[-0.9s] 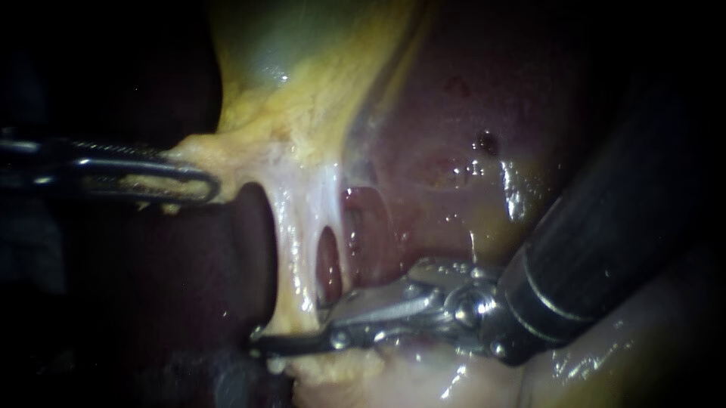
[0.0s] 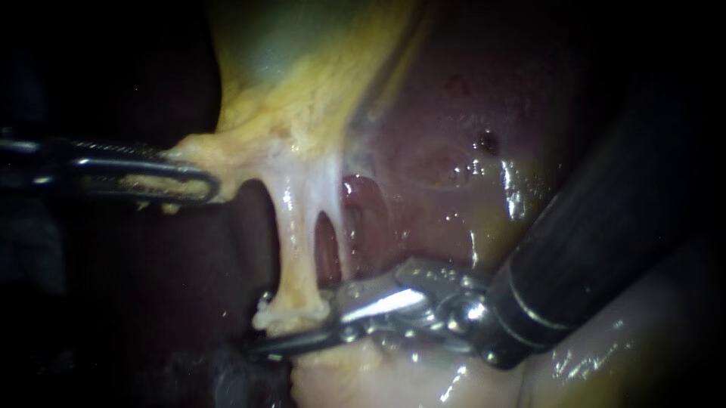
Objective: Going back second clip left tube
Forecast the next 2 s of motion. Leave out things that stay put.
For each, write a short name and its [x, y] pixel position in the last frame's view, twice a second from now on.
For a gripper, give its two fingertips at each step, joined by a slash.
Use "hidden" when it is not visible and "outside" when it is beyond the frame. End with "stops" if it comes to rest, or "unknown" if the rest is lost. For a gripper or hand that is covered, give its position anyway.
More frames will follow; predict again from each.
white surgical clip: [290, 314] [295, 308] [296, 308] [296, 308] [307, 307]
gallbladder with ducts: [304, 102] [304, 102] [304, 102] [304, 102] [322, 107]
left gripper: [216, 181]/[218, 193] [214, 181]/[217, 193] [214, 181]/[217, 193] [216, 181]/[218, 193] [255, 187]/[258, 198]
right gripper: [264, 298]/[251, 352] [290, 255]/[284, 320] [364, 216]/[363, 297] [432, 195]/[433, 271] [440, 196]/[442, 274]

